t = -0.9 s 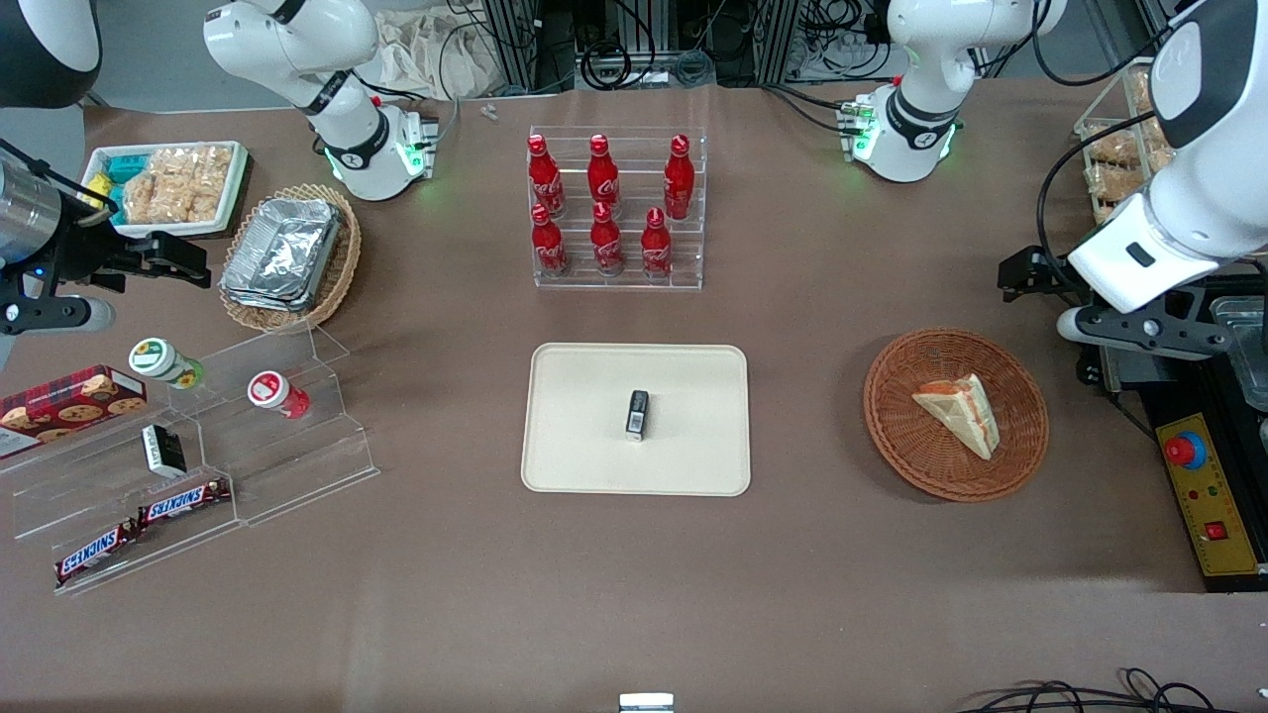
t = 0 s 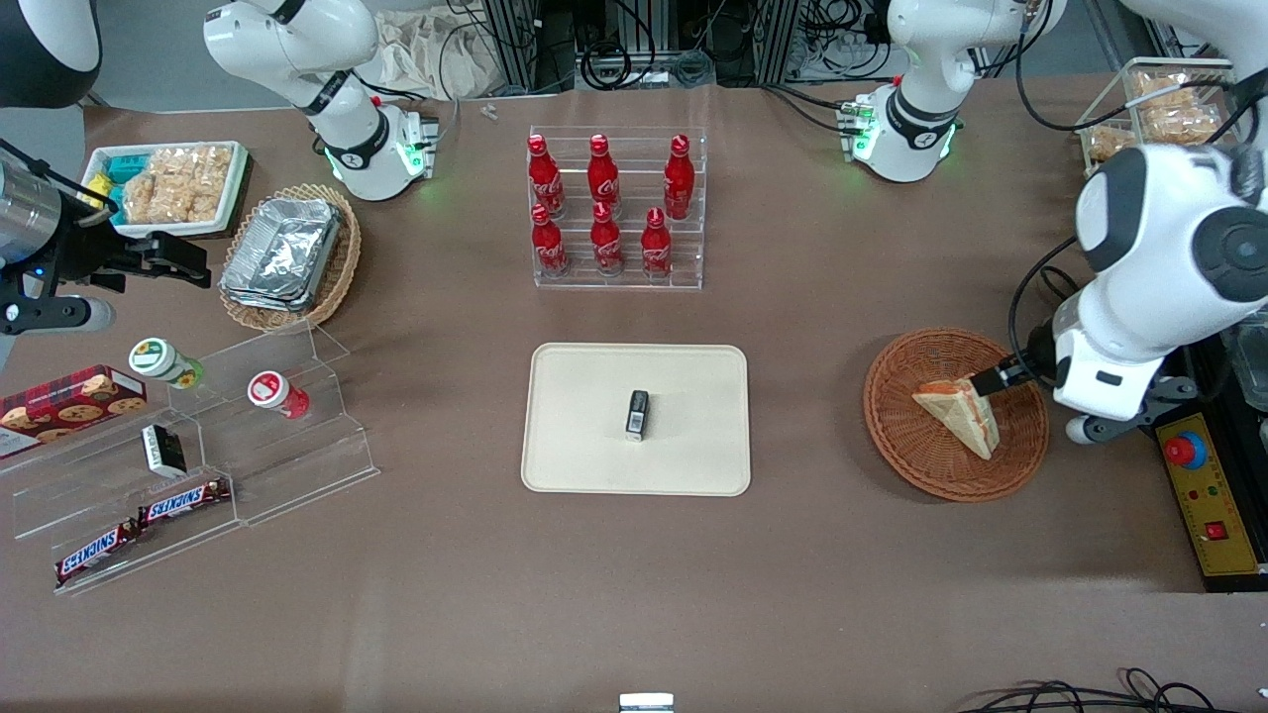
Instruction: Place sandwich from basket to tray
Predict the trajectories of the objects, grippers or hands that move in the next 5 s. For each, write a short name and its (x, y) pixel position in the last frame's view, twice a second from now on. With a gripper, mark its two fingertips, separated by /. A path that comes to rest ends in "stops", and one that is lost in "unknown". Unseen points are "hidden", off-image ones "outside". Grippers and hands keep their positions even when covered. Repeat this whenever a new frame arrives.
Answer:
triangular sandwich: (961, 412) (961, 412) (961, 412) (961, 412) (980, 401) (916, 378) (766, 401) (711, 421) hidden hidden hidden
gripper: (987, 395)/(1045, 366) (968, 419)/(1006, 383) (964, 420)/(997, 381) (960, 415)/(978, 391) (983, 404)/(993, 392) (960, 356)/(970, 350) (757, 384)/(767, 382) (713, 408)/(722, 408) (694, 407)/(727, 407) (760, 417)/(822, 408) (904, 361)/(975, 360)

